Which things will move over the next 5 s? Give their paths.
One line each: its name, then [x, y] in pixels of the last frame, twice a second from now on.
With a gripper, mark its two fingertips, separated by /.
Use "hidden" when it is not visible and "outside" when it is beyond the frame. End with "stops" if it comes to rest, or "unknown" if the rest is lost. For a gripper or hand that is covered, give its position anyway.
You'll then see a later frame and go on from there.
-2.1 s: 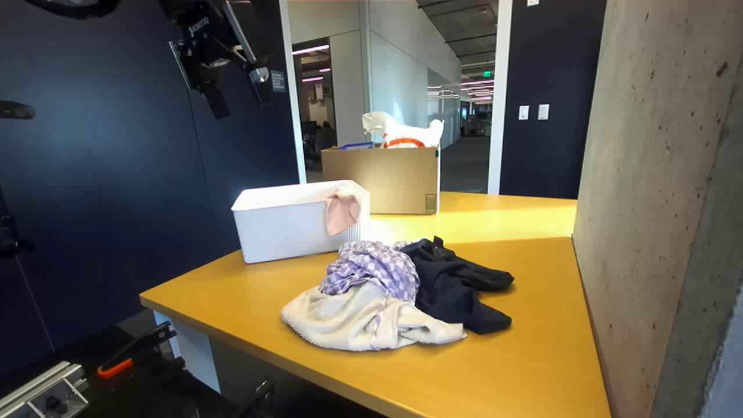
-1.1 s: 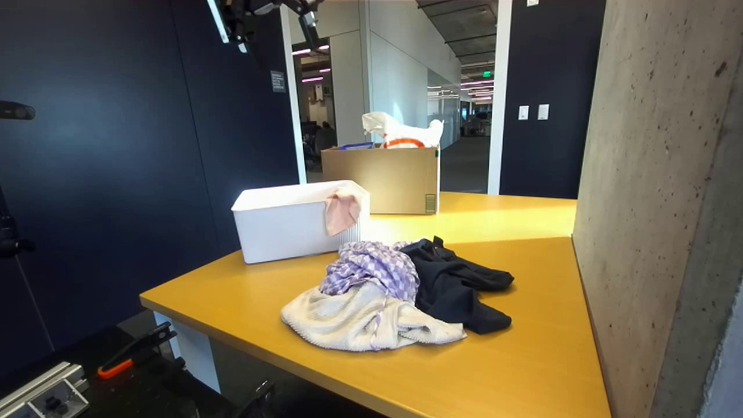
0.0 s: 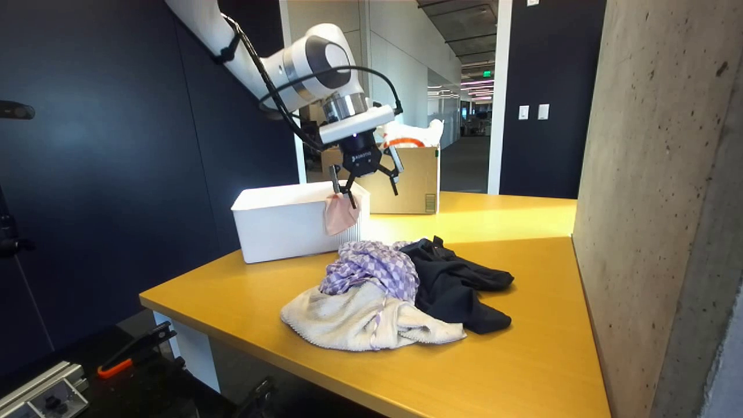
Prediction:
purple checkered garment: [371, 272] [371, 272] [371, 272] [371, 272] [369, 273] [368, 266] [348, 243] [290, 229] [278, 218] [295, 207] [284, 162]
cream towel: [360, 317] [360, 317] [360, 317] [360, 317] [359, 316] [359, 317] [358, 313] [342, 307] [335, 304] stops
gripper: [395, 195]/[358, 208] [393, 204]/[356, 215] [369, 246]/[330, 253] [384, 257]/[355, 268] [360, 272]/[351, 275] [352, 248]/[351, 248] [342, 184]/[340, 185] [268, 149]/[266, 150] [293, 117]/[291, 118] [304, 119]/[303, 120] [271, 62]/[270, 63]

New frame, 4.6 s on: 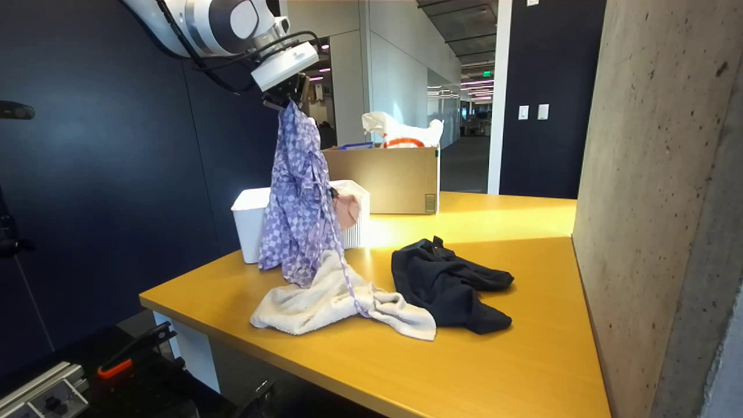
purple checkered garment: [298, 204] [280, 151] [262, 98] [317, 112] [301, 113] [301, 138] [315, 174] [310, 194] [308, 206] stops
gripper: [301, 115]/[300, 116] [267, 44]/[266, 45] outside [309, 6]/[308, 8] [299, 12]/[297, 13] [308, 58]/[307, 59] [322, 128]/[320, 129] [333, 188]/[331, 189] [337, 208]/[329, 213] [326, 167]/[304, 178] [316, 157]/[288, 167]

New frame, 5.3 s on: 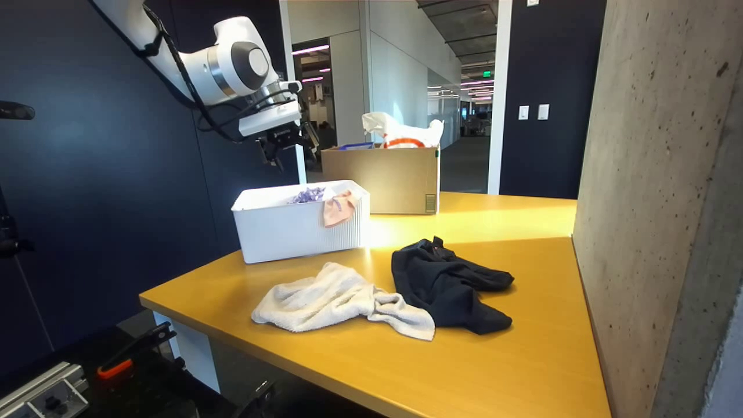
cream towel: [338, 302] [338, 302] [338, 302] [338, 302] [337, 301] [334, 295] [325, 268] [323, 183] [317, 153] [320, 168] [331, 192]
gripper: [315, 160]/[285, 170] [310, 178]/[275, 185] [347, 215]/[305, 222] [347, 261]/[307, 262] [358, 288]/[325, 287] [344, 281]/[333, 281] [327, 244]/[321, 244] [333, 149]/[328, 150] [324, 110]/[319, 112] [326, 151]/[321, 153] [332, 152]/[312, 160]

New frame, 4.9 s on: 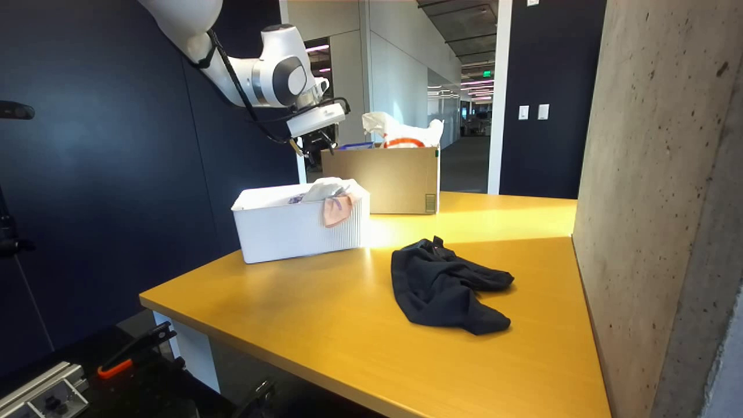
black garment: [445, 288] [445, 288] [445, 288] [445, 288] [445, 288] [445, 288] [444, 288] [443, 288] [440, 288] [432, 288] [412, 289]
gripper: [333, 154]/[315, 161] [343, 148]/[314, 160] [381, 174]/[344, 183] [400, 224]/[359, 226] [411, 242]/[373, 243] [421, 249]/[385, 249] [417, 252]/[383, 253] [417, 265]/[385, 264] [412, 267]/[399, 268] [399, 268]/[398, 269] [393, 250]/[392, 250]

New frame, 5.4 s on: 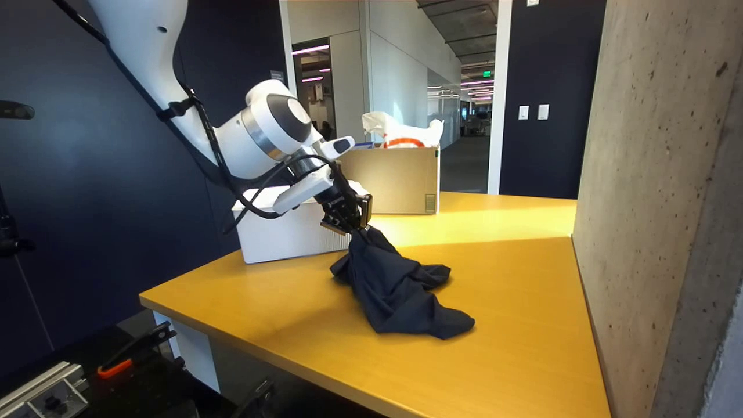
black garment: [396, 290] [440, 274] [507, 264] [445, 265] [348, 273] [346, 284] stops
gripper: [369, 242]/[368, 242] [387, 206]/[386, 207] [518, 150]/[515, 151] [418, 167]/[417, 168] [322, 192]/[309, 196] [319, 205]/[282, 208] [332, 226]/[287, 222] [350, 254]/[306, 239] [362, 295]/[321, 274] [356, 303]/[325, 287] [332, 304]/[322, 298]

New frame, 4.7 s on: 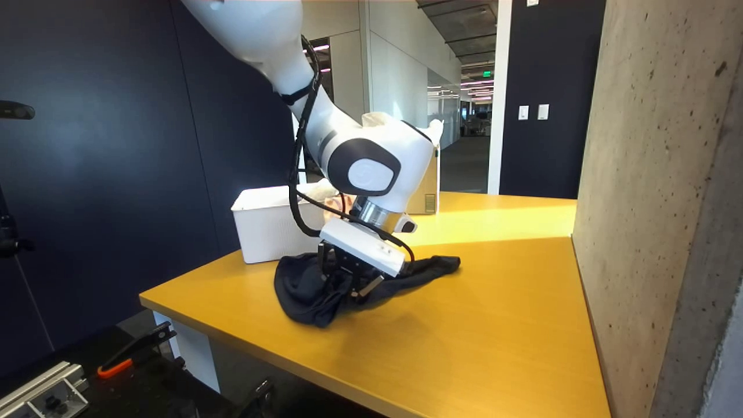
black garment: [346, 284] [345, 287] [345, 287] [345, 287] [345, 287] [348, 287] [360, 295] [376, 302] [445, 299] [470, 297] [446, 300]
gripper: [345, 302]/[324, 291] [332, 308]/[316, 298] [326, 305]/[295, 284] [309, 301]/[299, 295] [305, 300]/[304, 299] [307, 284]/[307, 284] [333, 264]/[332, 263] [368, 247]/[367, 246] [483, 173]/[482, 172] [467, 123]/[465, 123] [340, 137]/[340, 137]

